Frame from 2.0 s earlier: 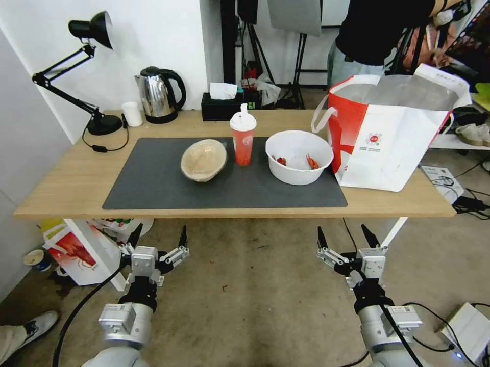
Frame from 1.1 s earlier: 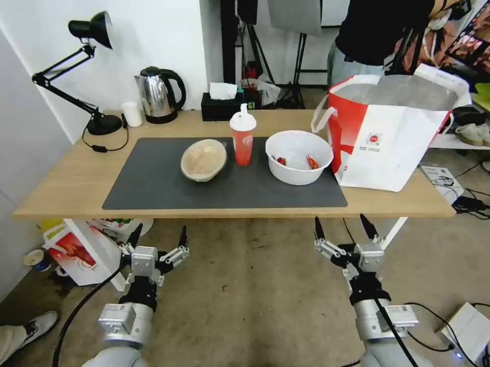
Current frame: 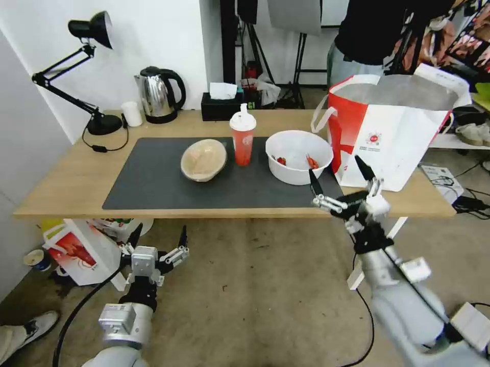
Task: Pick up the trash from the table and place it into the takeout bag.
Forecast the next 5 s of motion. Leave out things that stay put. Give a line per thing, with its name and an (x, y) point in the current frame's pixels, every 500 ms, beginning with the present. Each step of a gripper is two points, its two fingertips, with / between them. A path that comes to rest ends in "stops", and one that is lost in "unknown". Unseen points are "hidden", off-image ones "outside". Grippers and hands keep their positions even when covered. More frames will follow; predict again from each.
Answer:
robot's right gripper: (354, 155)/(311, 168) (339, 131)/(301, 154) (320, 118)/(294, 147) (315, 115)/(294, 144) (307, 118)/(291, 148) (304, 125)/(295, 156) (300, 136)/(292, 164) (294, 146)/(285, 171) (293, 155)/(283, 179) (300, 155)/(289, 178) (299, 159)/(287, 181)

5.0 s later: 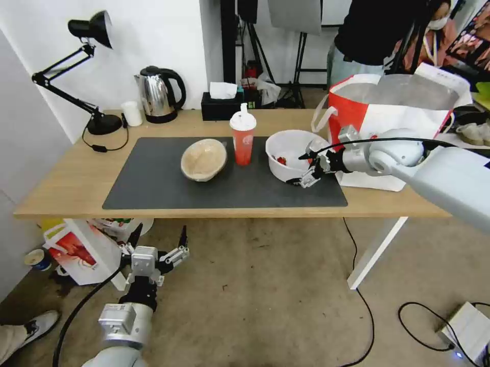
white plastic bowl with food scraps: (299, 157) (299, 157) (299, 157) (299, 156) (300, 155) (304, 158) (301, 150) (294, 135) (287, 119) (283, 100) (284, 63)
robot's right gripper: (299, 159)/(287, 181) (300, 163)/(287, 185) (300, 165)/(287, 185) (299, 168)/(287, 187) (295, 172)/(289, 181) (290, 176)/(290, 176) (290, 174)/(290, 174) (287, 156)/(287, 156) (277, 139)/(277, 139) (271, 116)/(271, 116) (268, 81)/(268, 81)

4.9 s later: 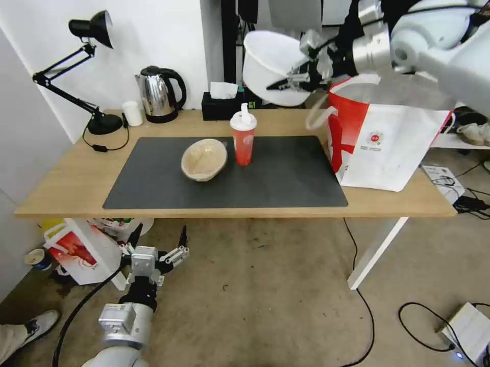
white plastic bowl with food scraps: (280, 68) (299, 41) (339, 36) (362, 42) (372, 58) (381, 75) (384, 86) (377, 100) (374, 116) (375, 125) (375, 125)
robot's right gripper: (269, 85)/(269, 85) (275, 62)/(275, 62) (326, 41)/(326, 42) (344, 51)/(344, 51) (359, 67)/(359, 67) (366, 78)/(366, 78) (371, 90)/(371, 90) (368, 94)/(366, 95) (379, 81)/(368, 87) (389, 71)/(372, 80) (370, 28)/(353, 37)

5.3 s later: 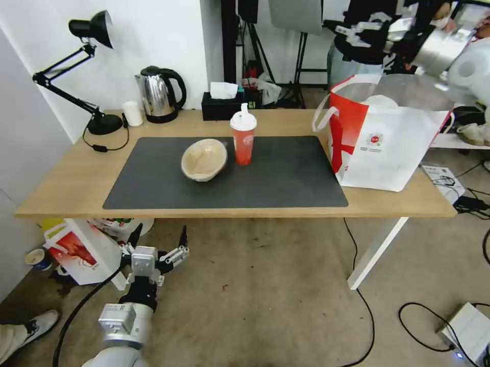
robot's right gripper: (339, 11)/(319, 19) (310, 48)/(281, 52) (312, 93)/(280, 102) (338, 122)/(297, 134) (370, 155)/(319, 166) (356, 197)/(308, 208) (348, 212)/(304, 220) (344, 215)/(301, 224) (347, 217)/(304, 225) (355, 206)/(309, 215) (354, 145)/(308, 160)

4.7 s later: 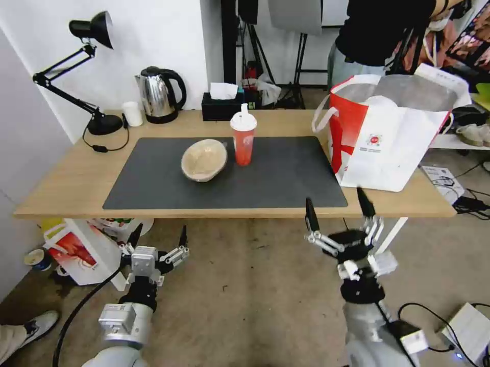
robot's right gripper: (358, 176)/(309, 190) (339, 140)/(300, 153) (288, 128)/(259, 139) (267, 135)/(238, 147) (271, 135)/(243, 146) (281, 132)/(252, 139) (278, 133)/(251, 139) (270, 134)/(244, 140) (267, 135)/(242, 140) (262, 133)/(237, 139) (258, 129)/(233, 136)

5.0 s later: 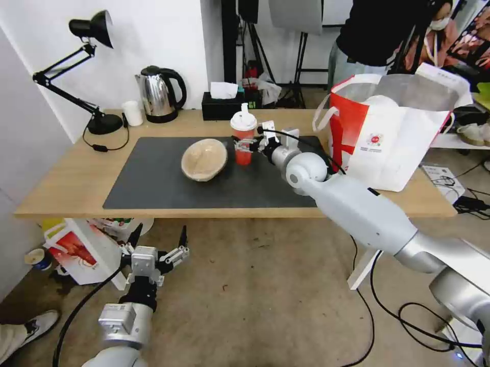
red drink cup with white lid: (243, 137) (243, 136) (245, 136) (247, 136) (252, 128) (277, 67) (311, 21) (364, 12) (387, 31) (400, 55) (414, 78)
robot's right gripper: (258, 129)/(233, 136) (260, 129)/(236, 135) (253, 129)/(230, 134) (246, 132)/(233, 135) (251, 122)/(246, 122) (276, 55)/(275, 55) outside outside (404, 29)/(402, 30) (409, 55)/(407, 55) (412, 74)/(410, 74)

